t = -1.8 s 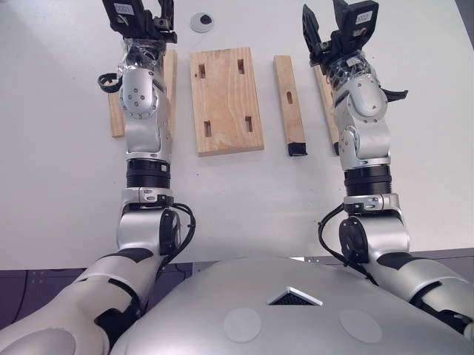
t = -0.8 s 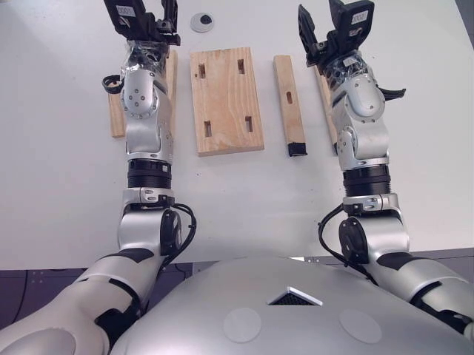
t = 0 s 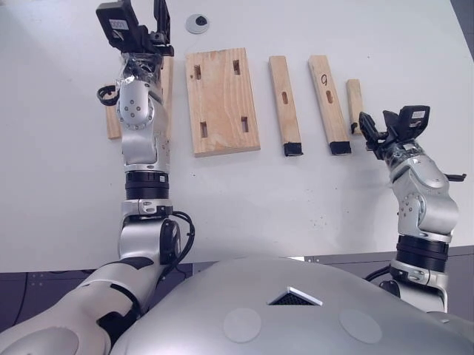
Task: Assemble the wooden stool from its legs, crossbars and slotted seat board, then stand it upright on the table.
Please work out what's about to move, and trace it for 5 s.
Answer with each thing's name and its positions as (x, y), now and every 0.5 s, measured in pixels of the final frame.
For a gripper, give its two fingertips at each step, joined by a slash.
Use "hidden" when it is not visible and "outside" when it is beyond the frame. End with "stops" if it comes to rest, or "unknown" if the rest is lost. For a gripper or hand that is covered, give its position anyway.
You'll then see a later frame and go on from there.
wooden crossbar with black tape: (355, 107) (355, 107) (345, 53) (301, 5) (258, 23) (240, 37) (197, 40) (132, 52) (137, 64) (143, 71) (149, 70)
left gripper: (124, 0)/(159, 0) (124, 0)/(159, 0) (178, 1)/(204, 0) (224, 1)/(244, 0) (222, 0)/(241, 0) (229, 1)/(245, 0) (190, 10)/(201, 9) (126, 29)/(133, 28) (131, 44)/(138, 44) (137, 53)/(144, 53) (143, 53)/(151, 53)
right gripper: (361, 112)/(384, 111) (346, 128)/(367, 126) (344, 79)/(361, 72) (305, 41)/(324, 25) (272, 64)/(288, 48) (261, 80)/(275, 64) (269, 82)/(286, 63) (281, 86)/(303, 64) stops

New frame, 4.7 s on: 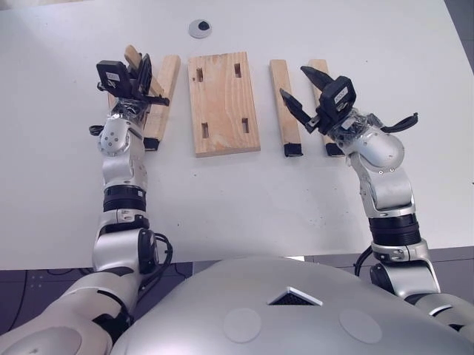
wooden crossbar with black tape: (146, 72) (151, 70) (153, 72) (153, 72) (133, 40) hidden hidden hidden hidden (241, 46) (245, 61)
wooden leg with black tip: (161, 103) (167, 101) (167, 102) (167, 102) (153, 72) (186, 57) (220, 41) (253, 26) (282, 25) (290, 59) (299, 70)
left gripper: (140, 54)/(147, 54) (146, 53)/(153, 52) (153, 111)/(175, 115) (151, 124)/(178, 127) (136, 101)/(158, 104) (165, 87)/(185, 90) (195, 72)/(212, 77) (224, 58)/(239, 64) (203, 70)/(211, 72) (195, 73)/(203, 73) (180, 71)/(188, 71)
right gripper: (280, 89)/(301, 67) (281, 86)/(302, 64) (283, 90)/(305, 69) (284, 91)/(307, 70) (286, 78)/(310, 57) (280, 52)/(300, 38) (274, 26)/(291, 19) (268, 0)/(281, 0) (283, 12)/(294, 10) (270, 66)/(278, 53) (280, 89)/(287, 66)

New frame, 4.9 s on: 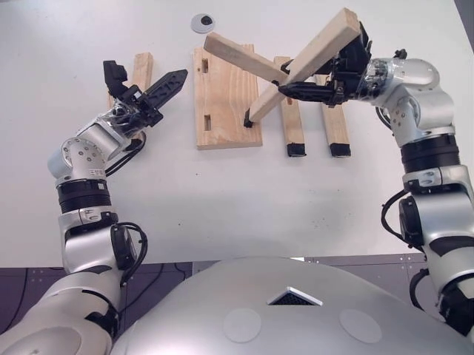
wooden crossbar with black tape: (247, 59) (241, 70) (235, 81) (231, 88) stops
wooden leg with black tip: (300, 70) (294, 72) (289, 75) (285, 77) stops
wooden leg marked 9: (328, 105) (328, 105) (328, 105) (329, 103) (333, 99) hidden (330, 9) (317, 16) (302, 24) (272, 25) (191, 8)
left gripper: (180, 71)/(187, 70) (181, 73)/(189, 72) (182, 75)/(190, 74) (178, 72)/(186, 71) (166, 62)/(175, 58) outside outside outside outside outside outside
right gripper: (278, 89)/(284, 66) (289, 90)/(300, 66) (301, 91)/(316, 66) (313, 98)/(331, 77) (325, 113)/(345, 102) outside (313, 0)/(337, 0) (302, 18)/(326, 2) (289, 40)/(311, 4) (290, 48)/(312, 5) (330, 9)/(358, 0)

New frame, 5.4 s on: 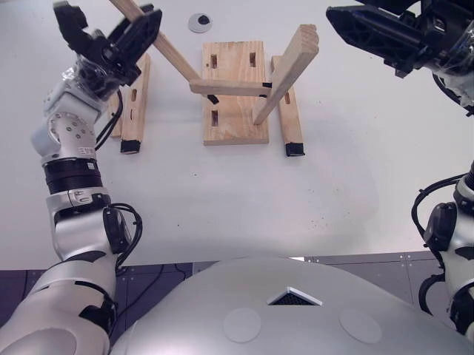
slotted wooden seat board: (236, 93) (236, 93) (236, 93) (236, 93) (236, 93) (241, 94) (242, 94) (239, 94) (230, 99) (221, 104) (220, 108)
wooden crossbar with black tape: (231, 88) (231, 88) (231, 88) (229, 89) (231, 89) (242, 87) (243, 85) (244, 82) (254, 69) (265, 55) (267, 60)
wooden leg with black tip: (285, 77) (285, 77) (284, 77) (283, 77) (283, 77) (295, 74) (296, 70) (291, 64) (279, 48) (267, 33) (270, 34)
wooden leg marked 9: (154, 35) (156, 50) (157, 63) (164, 68) (176, 73) (192, 73) (194, 73) (199, 75) (231, 82) (263, 89) (267, 94)
left gripper: (153, 4)/(161, 10) (171, 35)/(179, 48) (176, 54)/(181, 74) (185, 62)/(188, 87) (199, 70)/(200, 96) (212, 70)/(215, 95) (213, 69)/(217, 94) (214, 71)/(222, 95) (230, 81)/(248, 106) (246, 92)/(275, 116) (171, 75)/(198, 95)
right gripper: (327, 10)/(352, 0) (324, 14)/(345, 0) (316, 25)/(333, 0) (311, 36)/(326, 5) (308, 43)/(323, 9) (307, 48)/(321, 15) outside outside outside (273, 120)/(287, 92) (250, 134)/(269, 111)

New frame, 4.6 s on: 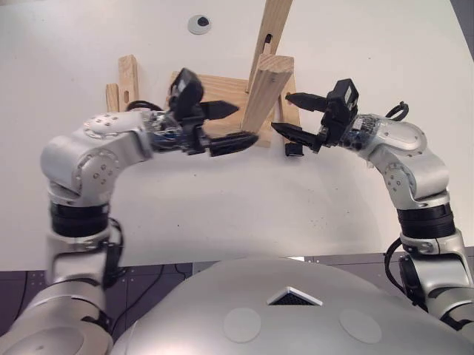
slotted wooden seat board: (222, 108) (220, 108) (240, 115) (242, 118) (243, 121) stops
wooden crossbar with black tape: (267, 60) (267, 60) (285, 53) (271, 47) (258, 42) (246, 37) stops
wooden leg with black tip: (270, 34) (270, 34) (260, 26) (241, 29) (221, 33) (205, 36) stops
wooden leg marked 9: (267, 94) (267, 94) (317, 61) (305, 52) (293, 43) (283, 36) stops
wooden leg with black tip: (288, 105) (290, 105) (312, 106) (316, 105) (319, 103) stops
left gripper: (240, 108)/(259, 138) (154, 67)/(182, 84) (198, 149)/(203, 177) (199, 133)/(206, 164) (199, 116)/(209, 150) (200, 105)/(211, 140) (172, 103)/(190, 133) (62, 74)/(103, 82) (83, 96)/(111, 101) (103, 118)/(120, 119) outside
right gripper: (271, 124)/(285, 97) (245, 137)/(265, 115) (263, 119)/(282, 98) (268, 126)/(285, 105) (273, 133)/(289, 112) (278, 138)/(292, 116) (283, 130)/(299, 108) (294, 115)/(315, 92) (293, 118)/(313, 95) (293, 121)/(312, 98) outside

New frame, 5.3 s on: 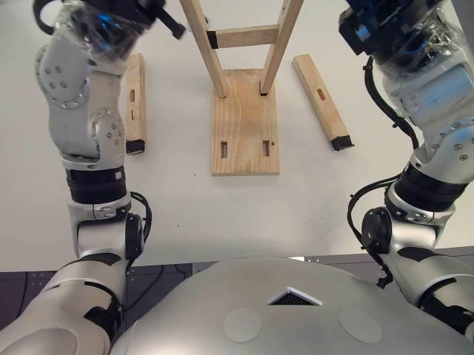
plain wooden crossbar: hidden (243, 1) (246, 1) (371, 22) (344, 68) (340, 71) (348, 70) (343, 75) (343, 74) hidden hidden
left gripper: outside (222, 0)/(264, 0) (216, 0)/(259, 8) (167, 0)/(224, 10) (147, 1)/(191, 18) (155, 9)/(196, 25) (154, 9)/(196, 24) (153, 13)/(195, 29) (152, 17)/(194, 32) (184, 13)/(221, 27) (227, 7)/(257, 21)
right gripper: outside outside outside (381, 0)/(393, 0) (340, 49)/(348, 45) (333, 54)/(342, 50) (343, 54)/(352, 51) (337, 93)/(354, 85) (330, 125)/(352, 115) outside outside

